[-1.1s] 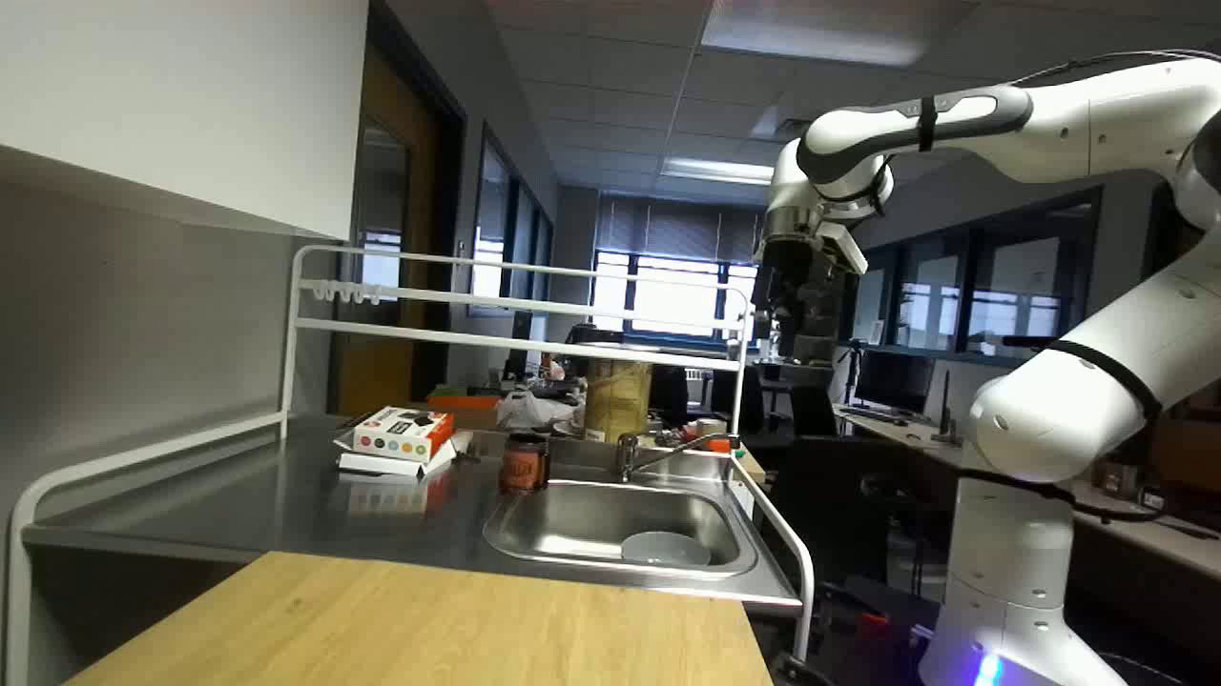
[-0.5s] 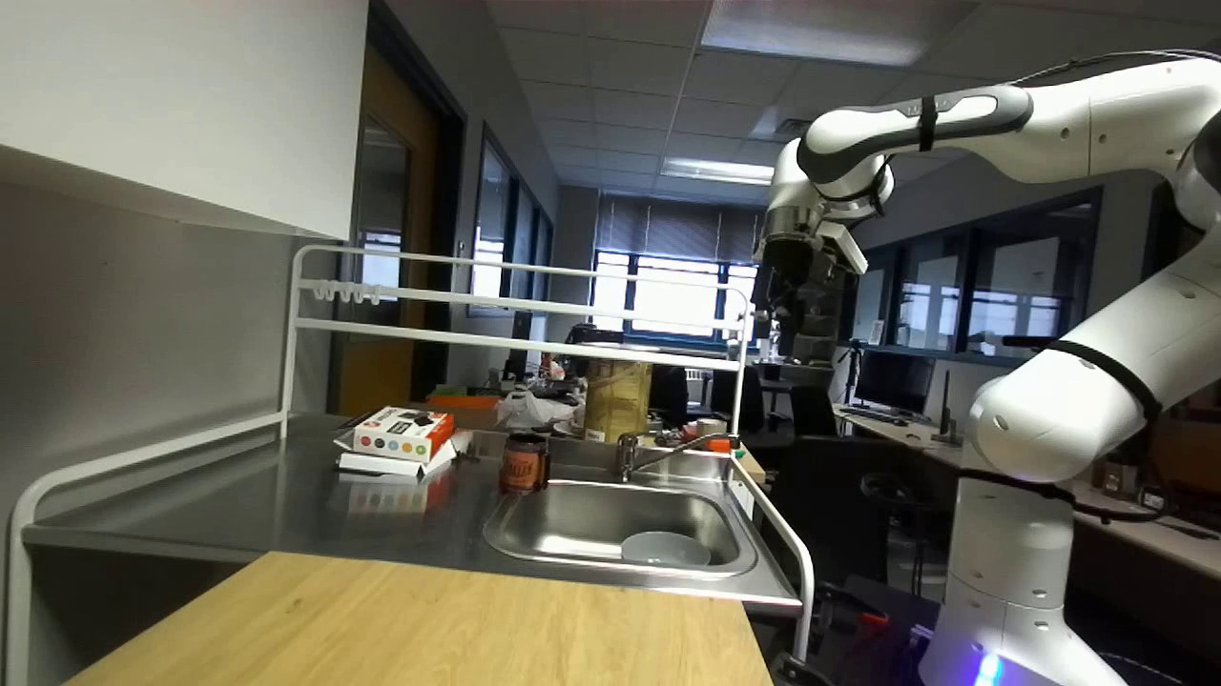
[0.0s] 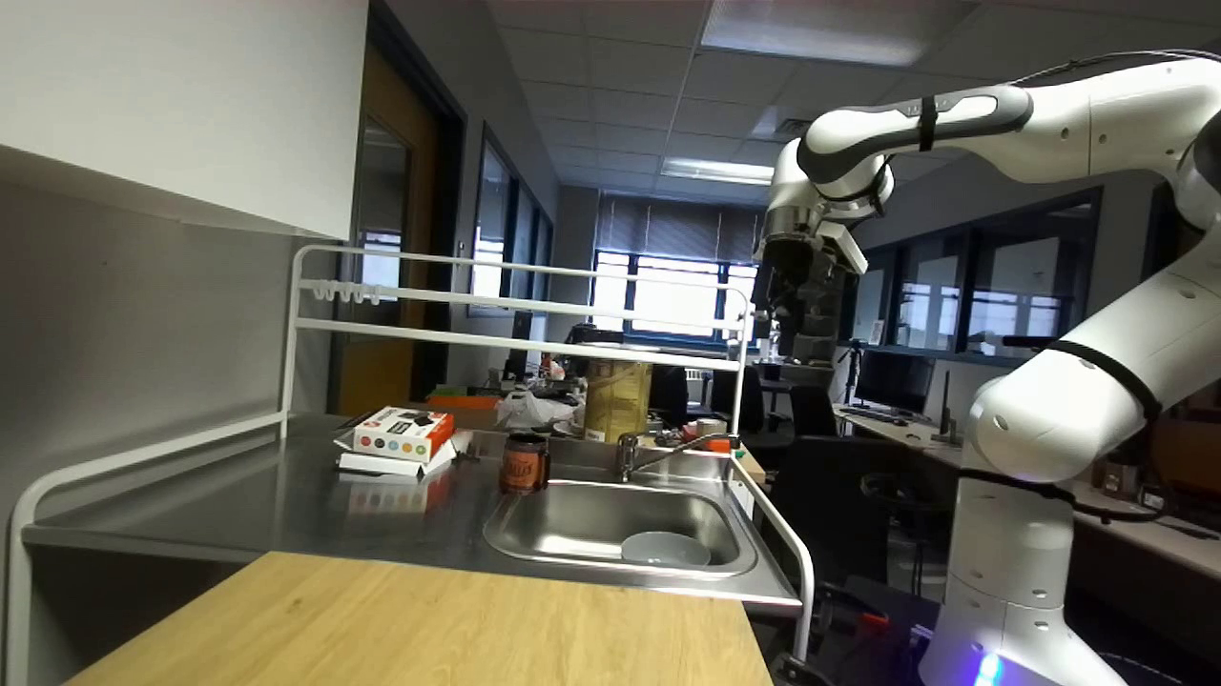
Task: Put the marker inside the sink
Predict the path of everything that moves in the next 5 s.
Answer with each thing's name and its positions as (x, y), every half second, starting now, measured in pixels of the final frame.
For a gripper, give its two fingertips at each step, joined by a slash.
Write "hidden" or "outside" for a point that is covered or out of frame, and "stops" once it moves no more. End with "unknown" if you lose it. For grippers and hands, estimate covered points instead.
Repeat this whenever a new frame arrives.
gripper: (784, 354)/(762, 338) (776, 356)/(750, 338) (687, 365)/(651, 347) (617, 374)/(576, 363) (584, 385)/(540, 378) (580, 404)/(537, 401) (572, 427)/(530, 426) (573, 438)/(532, 436) (564, 445)/(537, 443) (552, 445)/(549, 444) (549, 443)/(546, 443)

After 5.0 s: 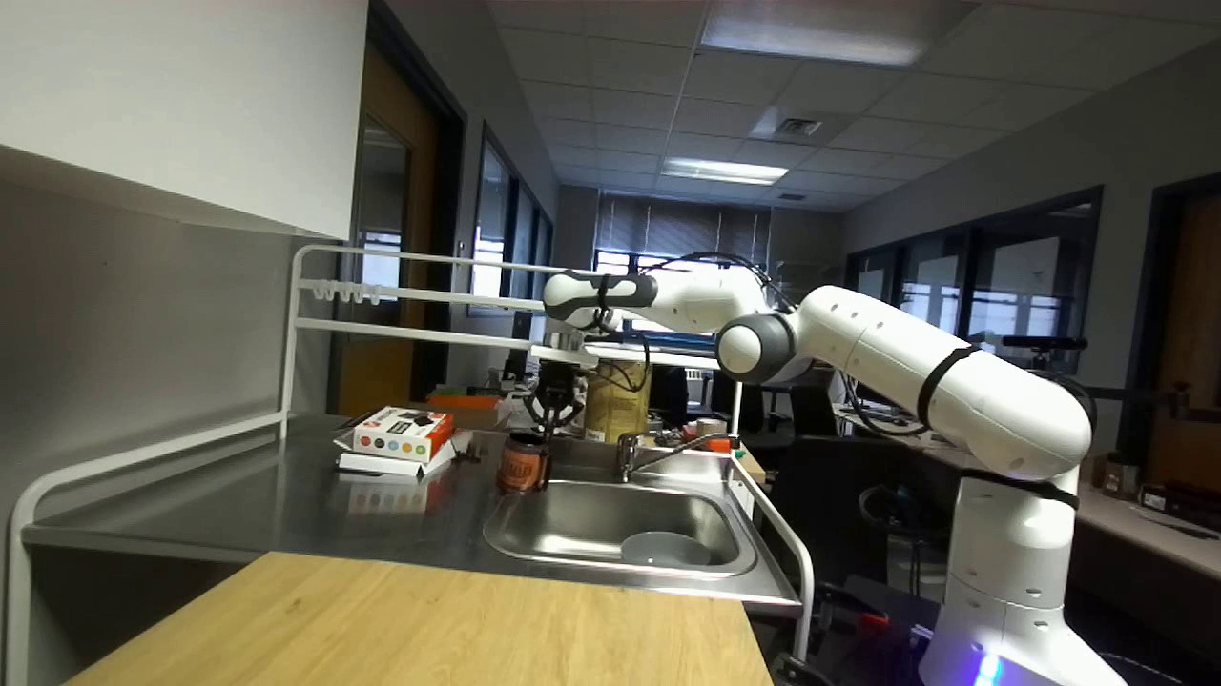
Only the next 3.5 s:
black and orange mug: (525, 463) (527, 461) (538, 429) (544, 448) (549, 467) (550, 505) (554, 529) (553, 532)
gripper: (549, 443)/(546, 443) (551, 442)/(548, 442) (562, 406)/(559, 406) (578, 421)/(575, 421) (572, 441)/(569, 441) (572, 481)/(569, 481) (578, 514)/(575, 513) (576, 528)/(574, 527)

